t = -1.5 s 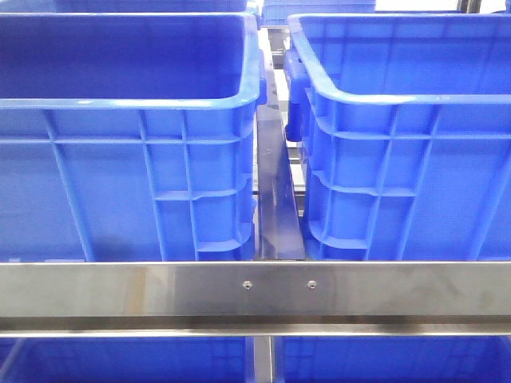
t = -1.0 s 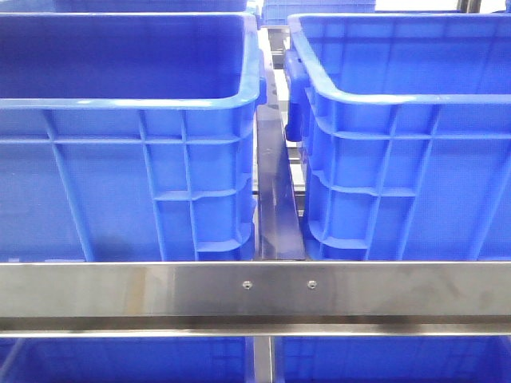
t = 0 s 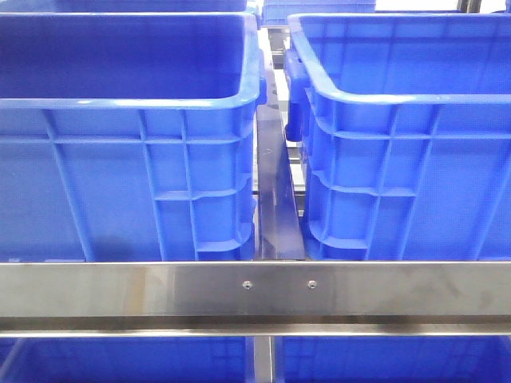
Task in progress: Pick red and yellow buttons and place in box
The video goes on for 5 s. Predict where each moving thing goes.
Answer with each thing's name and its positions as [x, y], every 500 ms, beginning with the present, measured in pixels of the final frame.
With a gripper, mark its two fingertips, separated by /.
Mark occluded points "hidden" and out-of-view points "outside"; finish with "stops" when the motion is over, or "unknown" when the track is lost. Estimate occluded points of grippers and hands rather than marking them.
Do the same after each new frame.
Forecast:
left gripper: outside outside outside outside [72, 103]/[132, 107] [92, 142]/[144, 143] [115, 144]/[139, 140] [118, 89]/[141, 85] [123, 10]/[142, 9] outside outside

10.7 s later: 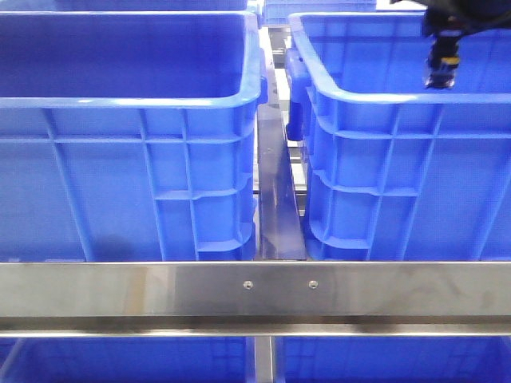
red push button: [443, 57] hidden hidden hidden hidden [419, 115] stops
right gripper: [426, 34]/[463, 34] [416, 73]/[452, 74] [407, 98]/[442, 99] [401, 101]/[437, 102] [395, 98]/[442, 100] [386, 93]/[450, 97] outside outside outside outside outside

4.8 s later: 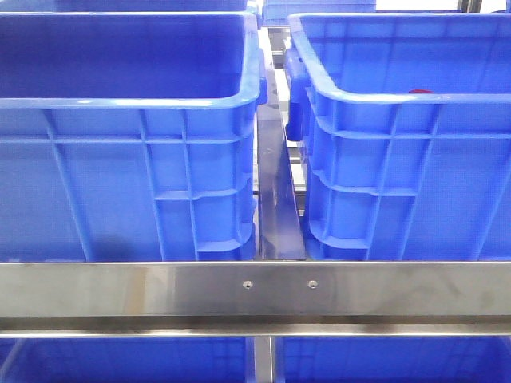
left gripper: outside outside [0, 57]/[21, 59] [0, 116]/[36, 117] [0, 141]/[30, 142] [0, 131]/[19, 129] [0, 102]/[14, 99] outside outside outside outside

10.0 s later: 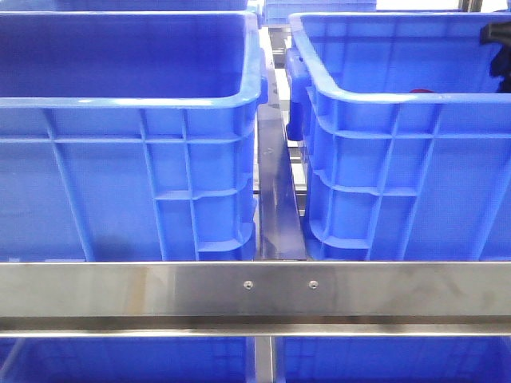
right gripper: [493, 74]/[509, 76] [483, 96]/[509, 97] [477, 100]/[509, 101] [473, 84]/[509, 86] outside outside outside outside outside outside outside

